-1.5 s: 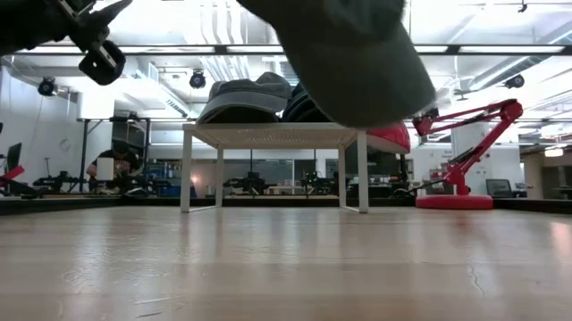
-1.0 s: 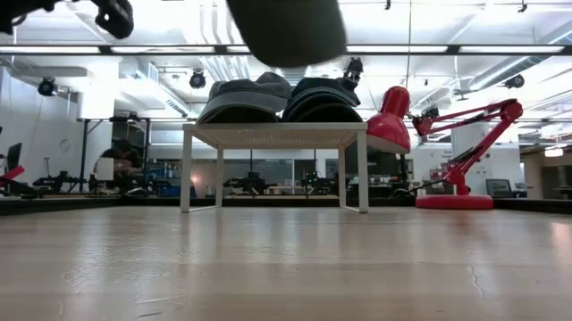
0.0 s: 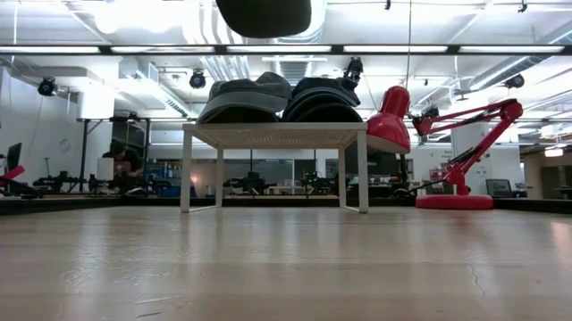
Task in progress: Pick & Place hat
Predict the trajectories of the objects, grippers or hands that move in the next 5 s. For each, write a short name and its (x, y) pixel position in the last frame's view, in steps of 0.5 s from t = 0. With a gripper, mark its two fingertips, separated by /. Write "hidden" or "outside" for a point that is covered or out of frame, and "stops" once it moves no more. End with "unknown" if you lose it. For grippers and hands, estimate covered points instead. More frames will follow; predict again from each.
grey cap: (264, 4) (260, 4) (256, 5) (256, 5) (259, 5) (253, 7) (240, 8) (229, 6) (222, 2) hidden hidden

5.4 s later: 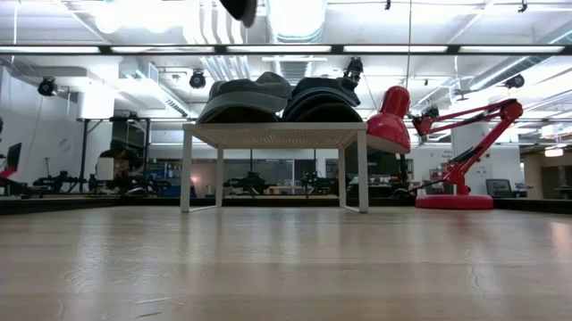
grey cap: (238, 3) (247, 10) (256, 18) (263, 26) (260, 39) (258, 51) (257, 60) (256, 62) (253, 69) stops
robot's left gripper: outside outside outside outside (250, 9)/(250, 9) (242, 21)/(242, 21) (238, 37)/(238, 31) (235, 46)/(235, 37) (229, 52)/(231, 45) stops

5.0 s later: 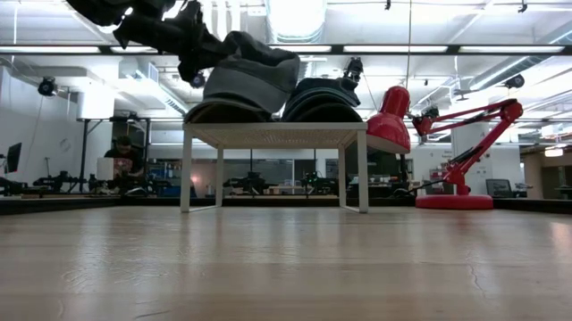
grey cap: (252, 70) (251, 72) (252, 71) (252, 74) (251, 77) (251, 79) (250, 82) (246, 87) stops
robot's left gripper: (229, 53)/(231, 47) (228, 58)/(231, 47) (227, 55)/(233, 38) (222, 56)/(229, 44) (206, 56)/(216, 51) (219, 24)/(228, 16) (238, 55)/(248, 52) (230, 70)/(240, 70) (217, 27)/(227, 19) outside outside

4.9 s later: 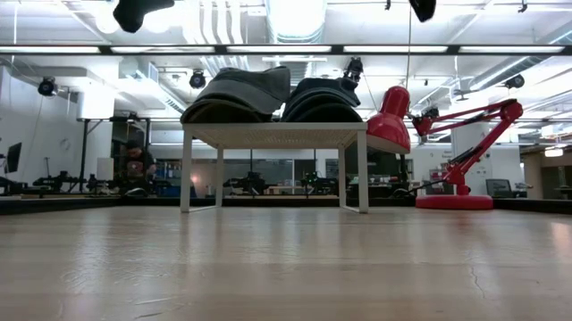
robot's left gripper: outside (163, 25)/outside (167, 38)/(154, 5) (156, 25)/outside (136, 38)/(119, 8) (138, 57)/(121, 31) (137, 58)/(118, 31) (135, 65)/(115, 39) stops
robot's right gripper: outside (389, 15)/(389, 18) (390, 35)/(390, 37) (388, 33)/(388, 35) (410, 49)/(411, 51) (422, 90)/(422, 92) (437, 76)/(436, 79) (441, 102)/(441, 104) stops

